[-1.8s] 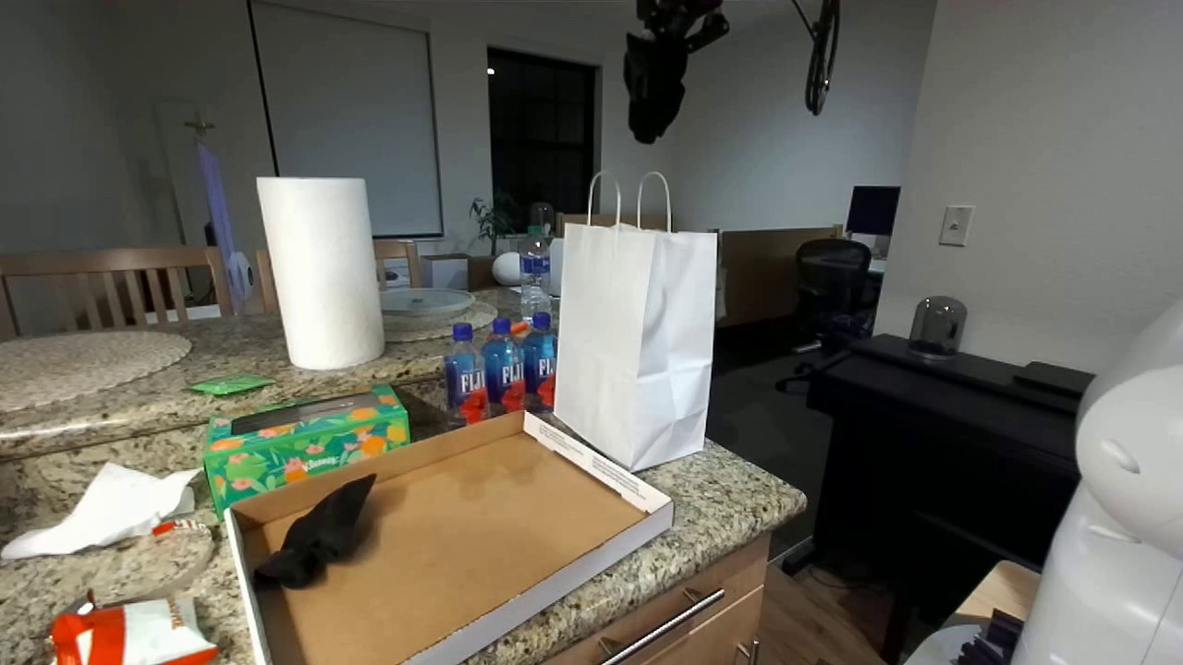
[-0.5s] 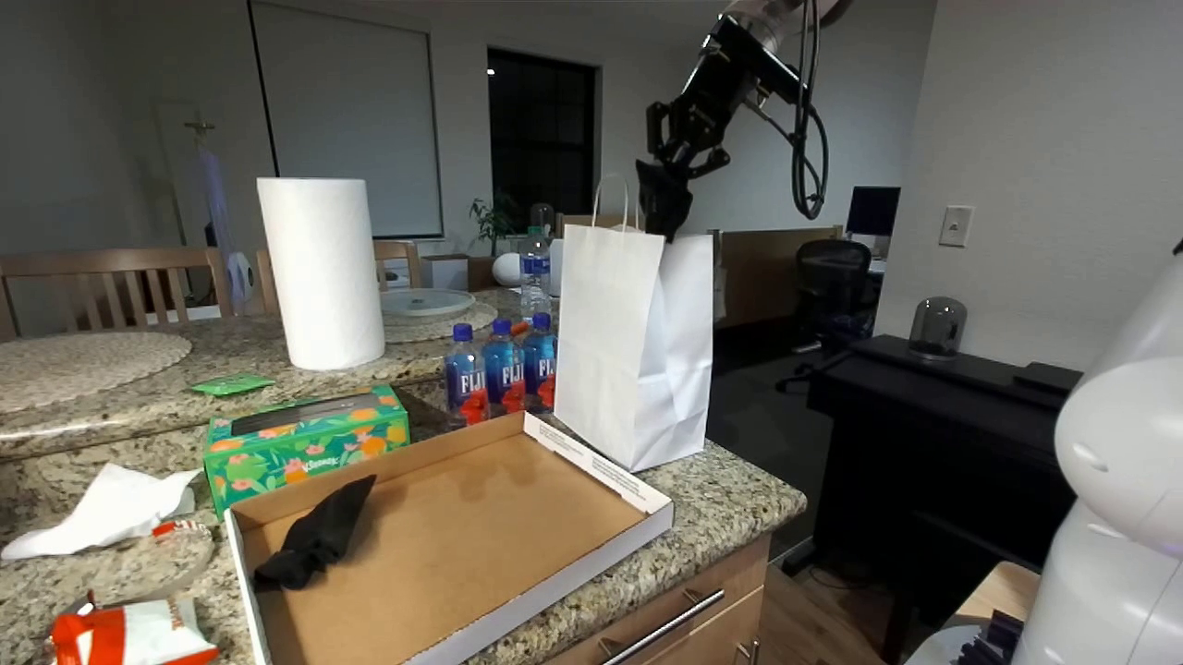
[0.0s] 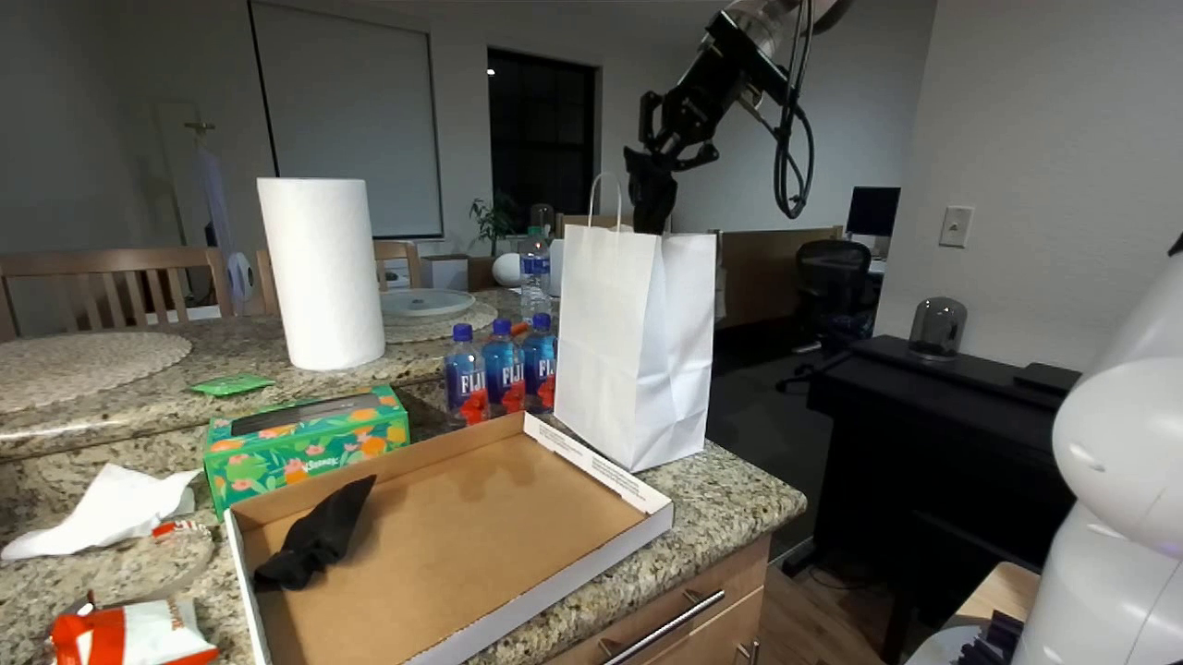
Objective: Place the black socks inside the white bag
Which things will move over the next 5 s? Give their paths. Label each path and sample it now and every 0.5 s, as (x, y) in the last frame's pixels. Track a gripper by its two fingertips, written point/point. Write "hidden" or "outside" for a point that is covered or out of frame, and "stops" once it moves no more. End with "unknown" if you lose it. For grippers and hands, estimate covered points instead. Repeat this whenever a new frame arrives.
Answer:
black sock: (651, 196) (641, 190) (634, 214) hidden hidden hidden hidden hidden hidden hidden hidden
gripper: (644, 188)/(638, 183) (635, 183)/(629, 178) (636, 194)/(615, 177) (644, 183)/(602, 146) (608, 137)/(555, 92) (516, 145)/(445, 104) (453, 234)/(375, 215) (396, 309)/(322, 323) (382, 402)/(312, 435) (367, 462)/(298, 504) (364, 507)/(296, 554)

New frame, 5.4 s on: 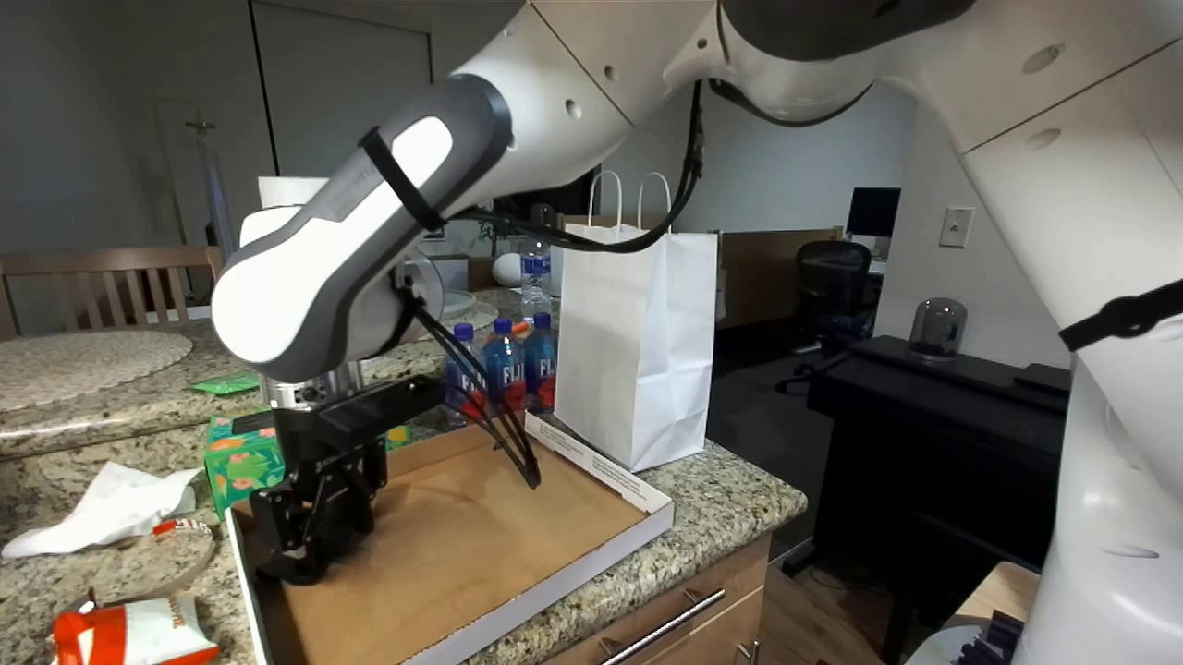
black sock: (318, 536) (318, 530) (318, 530) (324, 518) (358, 452) (404, 358) (467, 260) (532, 184) (586, 132) (628, 109) (638, 148)
gripper: (364, 532)/(310, 572) (343, 548)/(321, 564) (332, 553)/(329, 556) (340, 534)/(337, 537) (377, 462)/(373, 465) (419, 359)/(415, 360) (485, 252)/(481, 253) (542, 179)/(538, 179) (586, 126)/(582, 124) (635, 80)/(632, 77) (636, 136)/(633, 134)

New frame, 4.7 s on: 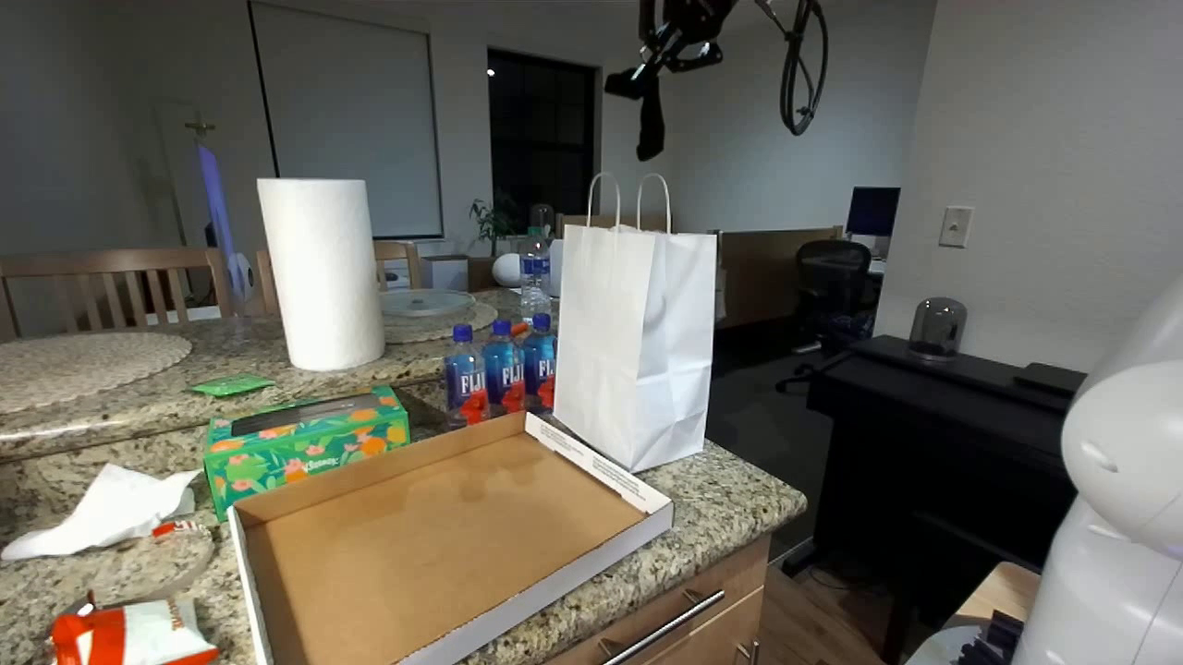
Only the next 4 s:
black sock: (641, 103) (640, 162) (643, 188) hidden hidden hidden hidden hidden hidden
gripper: (639, 91)/(636, 88) (636, 157)/(633, 154) (647, 184)/(642, 180) (661, 191)/(630, 168) (673, 176)/(620, 136) (664, 142)/(601, 101) (588, 172)/(513, 142) (513, 258)/(446, 268) (493, 304)/(429, 322)

